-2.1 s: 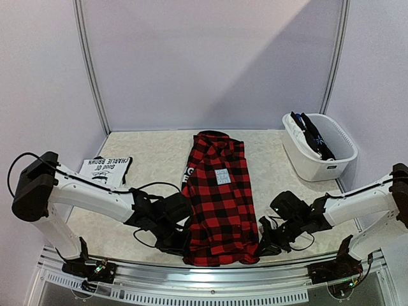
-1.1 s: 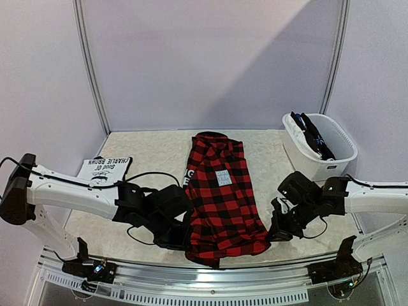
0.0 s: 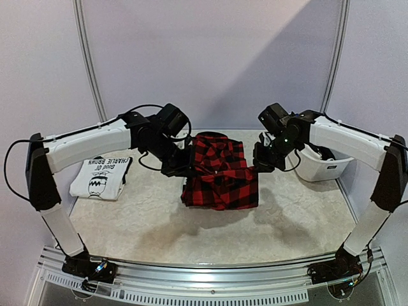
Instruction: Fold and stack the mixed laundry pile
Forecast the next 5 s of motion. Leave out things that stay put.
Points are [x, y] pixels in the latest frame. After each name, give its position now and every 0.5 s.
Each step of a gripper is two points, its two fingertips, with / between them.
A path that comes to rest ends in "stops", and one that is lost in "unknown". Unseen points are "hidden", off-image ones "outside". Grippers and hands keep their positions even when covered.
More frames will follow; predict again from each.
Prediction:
robot's left gripper: [196, 175]/[196, 175] [189, 163]/[189, 163] [190, 164]/[190, 164] [192, 167]/[194, 166] [179, 135]/[192, 129] [173, 159]/[185, 156] [176, 171]/[186, 170] [181, 176]/[191, 175] [183, 174]/[191, 173] [193, 180]/[199, 179] [196, 186]/[202, 185]
robot's right gripper: [254, 171]/[255, 171] [246, 157]/[246, 157] [245, 158]/[246, 158] [239, 154]/[243, 156] [242, 122]/[253, 129] [209, 151]/[215, 151] [201, 174]/[204, 174] [203, 166]/[206, 166] [211, 145]/[217, 146] [227, 154]/[233, 156] [226, 175]/[231, 177]

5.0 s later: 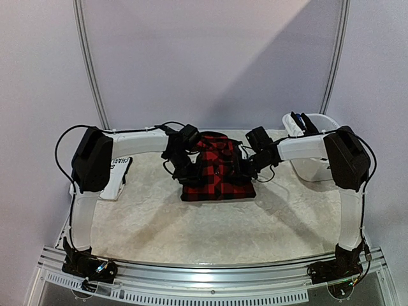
red and black plaid shirt: [217, 169] [218, 171] [218, 171] [218, 171] [218, 171] [218, 174] [216, 184] stops
robot's left gripper: [196, 187]/[202, 187] [192, 199]/[198, 199] [203, 169]/[209, 169] [199, 181]/[205, 181] [196, 185]/[201, 186] [188, 200]/[194, 201] [179, 212]/[184, 213] [170, 204]/[177, 205] [144, 175]/[172, 184] [172, 177]/[190, 182] [193, 184]/[206, 187]
robot's right gripper: [226, 177]/[231, 179] [227, 184]/[232, 185] [222, 160]/[226, 162] [212, 163]/[217, 165] [212, 175]/[216, 177] [214, 179]/[218, 181] [211, 190]/[215, 192] [214, 185]/[219, 186] [229, 173]/[236, 174] [233, 178]/[240, 180] [229, 193]/[235, 194]

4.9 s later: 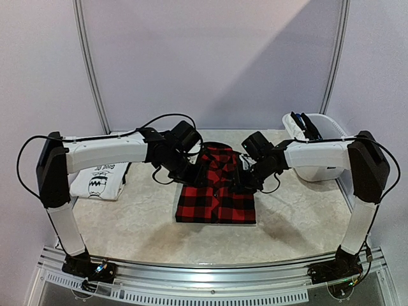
red and black plaid shirt: [216, 186] [217, 186] [222, 187] [222, 187] [222, 187] [222, 187] [222, 185] [222, 184] [220, 192] [216, 207] [215, 219]
robot's left gripper: [193, 182]/[206, 185] [188, 192]/[199, 197] [183, 192]/[194, 202] [191, 202]/[199, 217] [206, 215]/[210, 232] [216, 216]/[217, 232] [219, 212]/[219, 226] [220, 215]/[220, 216] [215, 223]/[215, 224] [210, 243]/[210, 244] [208, 246]/[208, 248]
robot's right gripper: [228, 191]/[235, 193] [232, 200]/[238, 201] [239, 190]/[247, 191] [263, 192]/[274, 193] [277, 194]/[291, 198] [284, 196]/[301, 201] [284, 199]/[301, 204] [280, 195]/[297, 200] [279, 189]/[297, 193] [275, 179]/[292, 183] [249, 172]/[259, 175]

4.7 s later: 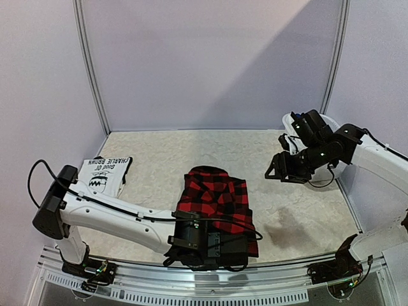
red and black plaid shirt: [215, 214] [215, 224] [214, 226] [212, 229] [211, 228] [215, 220] [220, 213] [216, 214] [214, 225] [218, 227] [221, 226]
robot's left gripper: [208, 247]/[208, 248] [206, 247]/[207, 248] [203, 249]/[204, 250] [203, 244]/[203, 246] [205, 224]/[205, 225] [207, 206]/[207, 207] [220, 196]/[220, 197] [211, 195]/[211, 196] [207, 207]/[207, 208] [212, 208]/[212, 209] [220, 206]/[220, 207]
robot's right gripper: [266, 176]/[281, 179] [235, 177]/[241, 179] [210, 222]/[210, 222] [209, 250]/[209, 250] [207, 231]/[208, 231] [249, 190]/[251, 190] [261, 186]/[264, 187] [221, 201]/[221, 201] [207, 243]/[208, 243] [216, 234]/[216, 234] [235, 212]/[238, 212]

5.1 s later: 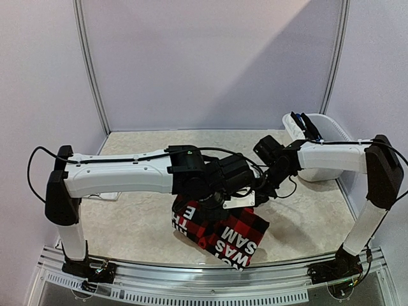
red and black plaid shirt: [221, 226] [228, 225] [232, 221] [236, 214] [236, 212] [236, 210] [235, 210] [235, 210] [235, 210] [235, 209] [232, 207]
robot's left gripper: [222, 204]/[221, 205] [234, 200]/[234, 201] [239, 198]/[239, 199] [239, 197]/[239, 198] [234, 174]/[244, 187] [221, 158]/[232, 168] [205, 203]/[211, 209] [197, 211]/[203, 216] [197, 198]/[203, 203] [212, 204]/[218, 208] [206, 207]/[211, 209]
robot's right gripper: [242, 205]/[245, 205] [266, 189]/[270, 190] [277, 194]/[281, 196] [278, 196]/[283, 198] [278, 192]/[283, 194] [261, 194]/[267, 196] [233, 224]/[238, 225] [242, 234]/[247, 235] [241, 218]/[246, 219] [249, 222]/[254, 223] [245, 217]/[250, 219]

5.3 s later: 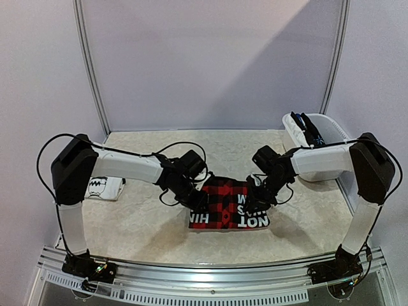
robot's left gripper: [200, 207]/[206, 210] [201, 196]/[208, 198] [202, 197]/[209, 200] [194, 206]/[201, 208] [189, 186]/[197, 188] [208, 192]/[217, 194] [207, 221]/[215, 224] [198, 224]/[205, 228] [190, 204]/[198, 211] [198, 211]/[206, 216] [193, 227]/[199, 231]
robot's right gripper: [244, 210]/[249, 212] [248, 198]/[255, 199] [256, 198]/[263, 200] [250, 194]/[257, 195] [252, 176]/[263, 179] [248, 203]/[260, 206] [247, 223]/[259, 225] [246, 221]/[258, 223] [240, 177]/[252, 181] [239, 185]/[248, 187] [238, 188]/[245, 190]

